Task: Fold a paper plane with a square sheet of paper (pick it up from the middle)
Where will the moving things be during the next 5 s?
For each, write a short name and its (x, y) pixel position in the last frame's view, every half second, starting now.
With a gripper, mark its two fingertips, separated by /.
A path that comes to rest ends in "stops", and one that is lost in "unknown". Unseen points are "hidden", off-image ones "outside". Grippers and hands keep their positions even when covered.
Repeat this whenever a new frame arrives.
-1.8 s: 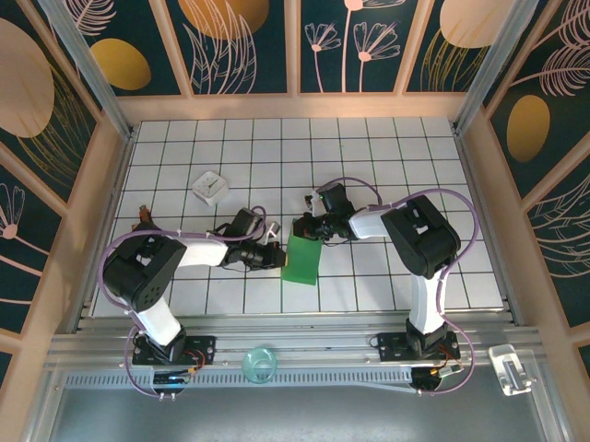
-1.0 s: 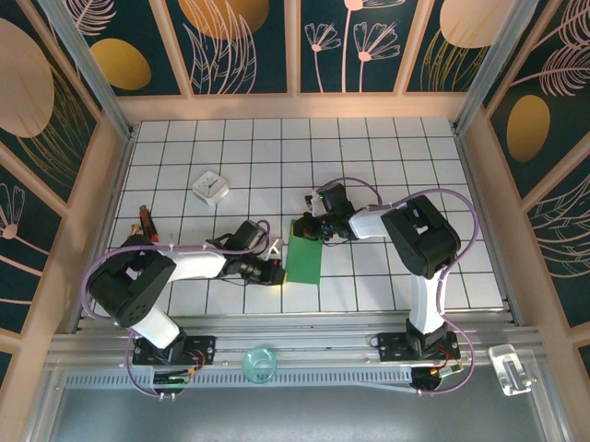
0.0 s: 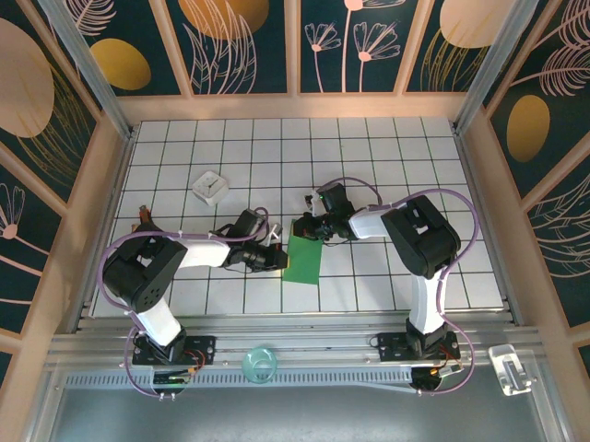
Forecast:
robot's left gripper: (287, 265)/(288, 265) (286, 275)/(286, 275) (286, 277)/(286, 277) (285, 265)/(286, 265) (285, 266)/(285, 266) (289, 254)/(289, 254) (292, 267)/(292, 267) (292, 268)/(292, 268) (292, 269)/(292, 269) (292, 268)/(293, 268) (293, 242)/(300, 239)
robot's right gripper: (294, 233)/(294, 233) (294, 233)/(294, 233) (294, 233)/(294, 233) (294, 233)/(294, 233) (292, 232)/(293, 232) (294, 234)/(294, 234) (291, 235)/(291, 235) (287, 239)/(287, 239) (288, 228)/(288, 228) (306, 199)/(306, 199) (322, 234)/(324, 234)

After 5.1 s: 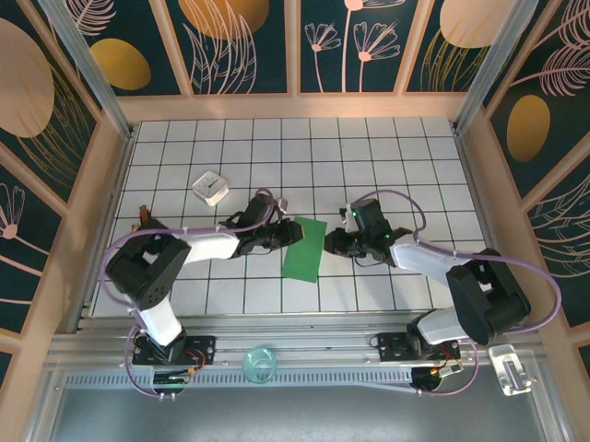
robot's left gripper: (297, 236)/(302, 234) (294, 226)/(294, 226) (290, 228)/(291, 227) (290, 228)/(291, 227) (290, 228)/(291, 227) (290, 228)/(291, 228) (290, 229)/(291, 228) (290, 229)/(291, 229) (290, 229)/(291, 229) (285, 230)/(286, 230) (280, 232)/(280, 232)
robot's right gripper: (324, 245)/(327, 246) (318, 254)/(321, 255) (316, 270)/(324, 272) (314, 275)/(322, 278) (311, 274)/(318, 276) (308, 268)/(315, 271) stops

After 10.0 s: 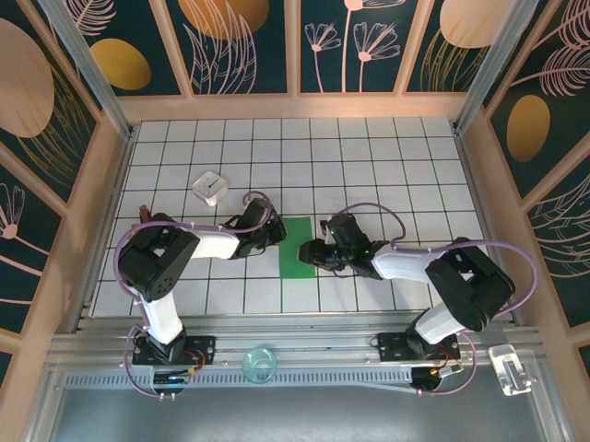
green folded paper: (296, 248) (296, 248) (297, 247) (298, 247) (299, 247) (299, 247) (300, 247) (304, 251) (306, 257) stops
robot's left gripper: (281, 232)/(281, 231) (281, 232)/(281, 231) (281, 231)/(282, 231) (279, 245)/(294, 247) (296, 259)/(314, 273) (305, 257)/(311, 261) (309, 260)/(309, 260) (308, 264)/(309, 264) (314, 268)/(315, 268) (310, 263)/(311, 263) (303, 259)/(303, 259)
robot's right gripper: (300, 255)/(309, 259) (304, 252)/(310, 254) (305, 244)/(305, 244) (307, 244)/(307, 244) (307, 242)/(307, 242) (307, 244)/(307, 244) (308, 243)/(308, 243) (318, 228)/(325, 233) (304, 225)/(307, 227) (306, 234)/(309, 235) (306, 234)/(309, 235)

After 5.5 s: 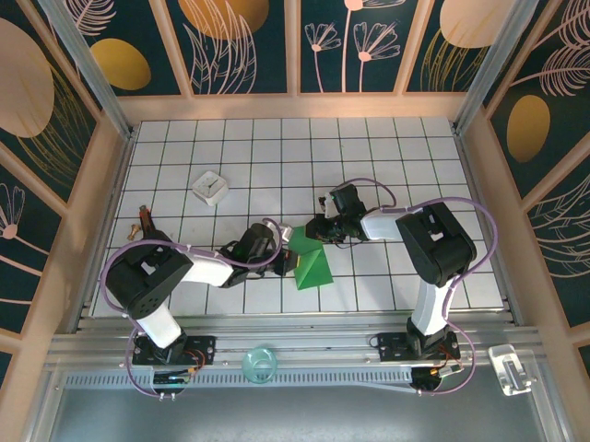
robot's right gripper: (306, 235)/(308, 235) (306, 235)/(308, 235) (306, 235)/(308, 235) (306, 235)/(308, 235) (305, 234)/(308, 235) (314, 226)/(318, 227) (301, 266)/(301, 266) (295, 274)/(295, 274) (297, 278)/(297, 278) stops

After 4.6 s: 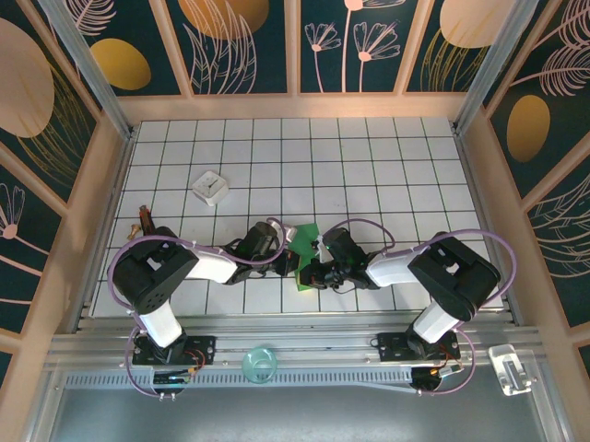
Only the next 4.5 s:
robot's right gripper: (299, 282)/(299, 282) (299, 278)/(299, 278) (316, 282)/(316, 282) stops

